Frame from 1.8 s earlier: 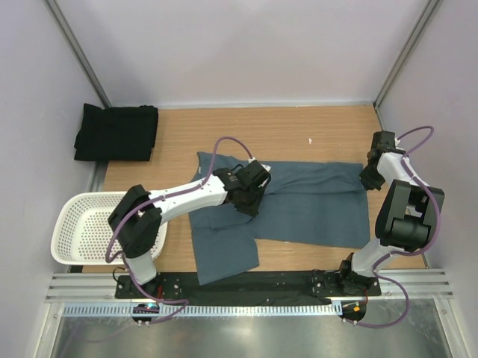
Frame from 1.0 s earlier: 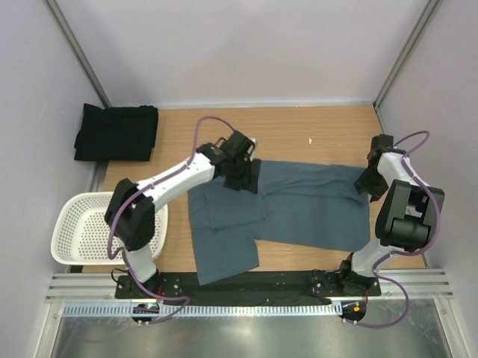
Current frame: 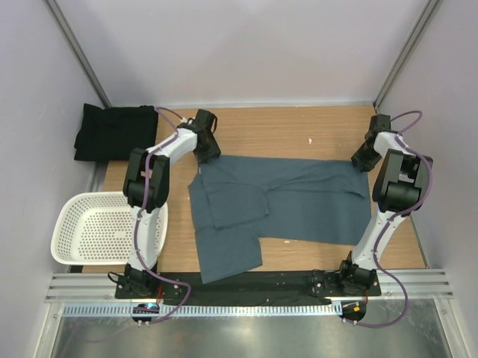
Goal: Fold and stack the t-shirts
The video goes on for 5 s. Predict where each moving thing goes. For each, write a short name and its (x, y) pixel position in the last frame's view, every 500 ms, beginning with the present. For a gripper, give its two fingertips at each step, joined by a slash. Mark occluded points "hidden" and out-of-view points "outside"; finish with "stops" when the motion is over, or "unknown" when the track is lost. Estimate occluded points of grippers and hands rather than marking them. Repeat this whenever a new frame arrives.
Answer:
blue-gray t-shirt: (273, 207) (275, 197) (274, 190) stops
robot's left gripper: (207, 162)/(216, 157) (205, 157)/(213, 153) (198, 151)/(212, 146) (201, 184)/(220, 175) (213, 265)/(234, 255) (215, 267)/(230, 259) (217, 265)/(229, 257) (218, 267)/(230, 260) (219, 268)/(226, 264) (225, 257)/(225, 257) (220, 245)/(220, 245)
robot's right gripper: (356, 166)/(362, 171) (355, 152)/(360, 156) (347, 122)/(365, 133) (351, 147)/(372, 165) (344, 187)/(363, 206) (344, 186)/(363, 205) (345, 187)/(364, 205) (347, 188)/(366, 206) (347, 188)/(366, 207) (349, 192)/(368, 210) (359, 200)/(378, 219)

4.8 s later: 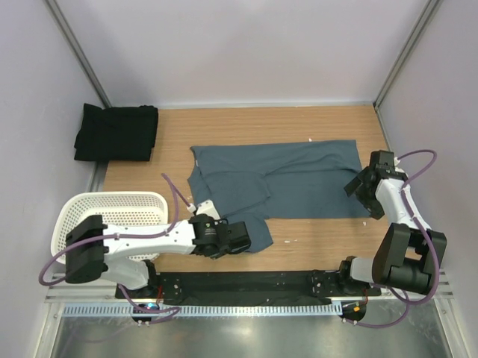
blue-gray t-shirt: (275, 188) (275, 186) (275, 186) (275, 186) (276, 185) (280, 179) (282, 175) (282, 177) (282, 174) (282, 171) (281, 170)
robot's left gripper: (224, 247)/(224, 247) (218, 239)/(218, 239) (221, 241)/(221, 241) (220, 241)/(220, 241) (222, 228)/(222, 228) (210, 204)/(210, 204) (209, 170)/(209, 170) (198, 165)/(198, 165) (206, 151)/(206, 151) (206, 142)/(206, 142) (209, 139)/(209, 139)
robot's right gripper: (351, 196)/(370, 215) (370, 204)/(386, 221) (368, 209)/(378, 221) (367, 215)/(372, 220) (371, 214)/(371, 214) (375, 196)/(375, 196) (376, 191)/(376, 191) (372, 208)/(372, 208) (376, 195)/(376, 195) (369, 183)/(369, 183) (363, 178)/(363, 178)

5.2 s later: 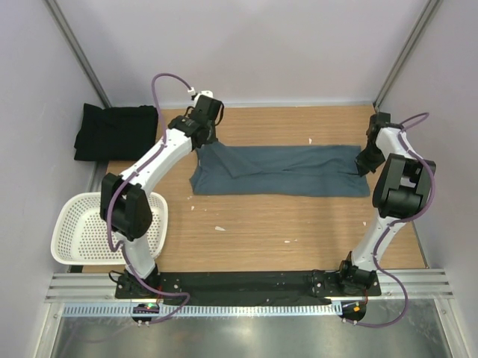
robot's left gripper: (206, 138)/(206, 138) (207, 136)/(207, 136) (207, 137)/(207, 137) (210, 143)/(210, 143) (212, 146)/(212, 146) (213, 146)/(213, 146) (214, 148)/(214, 148) (210, 154)/(210, 154) (211, 152)/(211, 152) (209, 152)/(209, 152) (213, 150)/(213, 150)
robot's right gripper: (362, 175)/(362, 175) (365, 175)/(365, 175) (365, 174)/(365, 174) (365, 176)/(365, 176) (362, 170)/(369, 175) (338, 140)/(351, 147) (243, 149)/(254, 151) (227, 171)/(237, 169) (233, 174)/(241, 171) (238, 172)/(238, 172) (243, 159)/(243, 159)

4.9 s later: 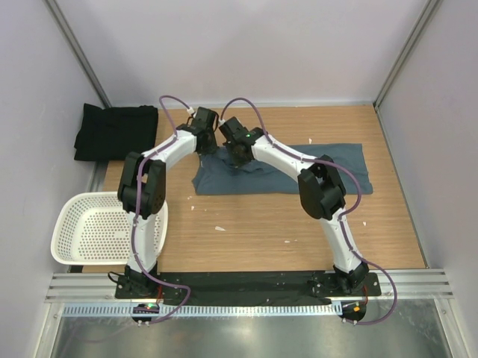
robot's left gripper: (212, 152)/(212, 152) (214, 149)/(214, 149) (215, 146)/(215, 146) (215, 151)/(215, 151) (214, 157)/(214, 157) (213, 163)/(213, 163) (210, 166)/(211, 166) (203, 152)/(217, 147) (214, 162)/(223, 156) (213, 170)/(223, 164) (221, 155)/(238, 137)
robot's right gripper: (240, 164)/(240, 164) (259, 147)/(259, 147) (262, 138)/(262, 138) (263, 141)/(263, 141) (264, 147)/(264, 147) (265, 156)/(265, 156) (261, 164)/(268, 162) (258, 154)/(265, 154) (256, 167)/(259, 167) (255, 161)/(263, 160) (304, 135)/(328, 134)

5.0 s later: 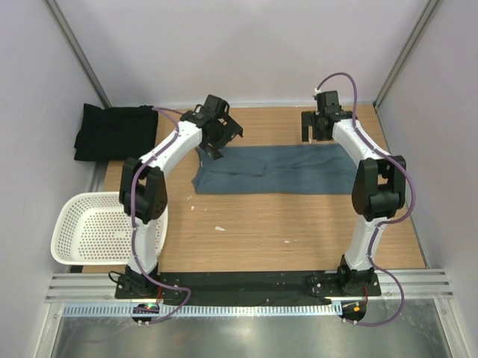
blue-gray t-shirt: (282, 169) (282, 169) (285, 176) (286, 182) (283, 185) (280, 185) (280, 185) (276, 184) (271, 183) stops
robot's left gripper: (224, 155)/(241, 137) (230, 176)/(243, 156) (227, 169)/(243, 153) (231, 145)/(250, 134) (249, 133)/(268, 124) (251, 133)/(271, 127) (250, 120)/(270, 110) (247, 137)/(266, 126) (246, 135)/(264, 125) (234, 116)/(254, 104) (223, 232)/(242, 223)
robot's right gripper: (307, 139)/(331, 138) (303, 156)/(325, 153) (302, 163)/(325, 163) (286, 194)/(309, 194) (272, 208)/(295, 211) (271, 187)/(296, 187) (276, 208)/(300, 203) (269, 213)/(293, 209) (257, 216)/(281, 212) (272, 160)/(297, 165) (298, 233)/(315, 239)

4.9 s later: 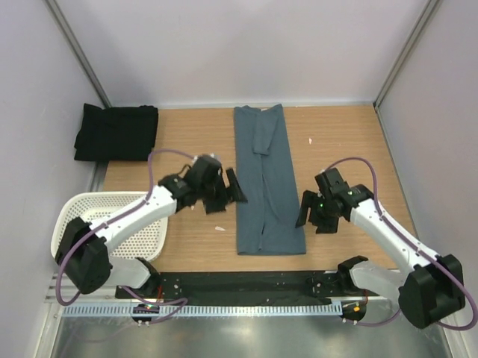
blue-gray t-shirt: (267, 183) (267, 183) (267, 183) (267, 182) (267, 177) (266, 163) (265, 157) (265, 154) stops
robot's left gripper: (226, 208)/(246, 199) (228, 250)/(244, 241) (228, 252)/(241, 245) (238, 250)/(244, 247) (245, 236)/(245, 236) (243, 189)/(243, 189) (241, 170)/(241, 170) (239, 160)/(239, 160) (239, 161)/(239, 161) (240, 157)/(240, 157) (240, 157)/(240, 156)
robot's right gripper: (296, 225)/(315, 231) (299, 253)/(311, 259) (300, 252)/(308, 255) (302, 249)/(305, 250) (299, 234)/(299, 234) (292, 185)/(292, 185) (294, 164)/(294, 164) (292, 154)/(292, 154) (292, 154)/(292, 154) (291, 152)/(291, 152) (292, 147)/(292, 147)

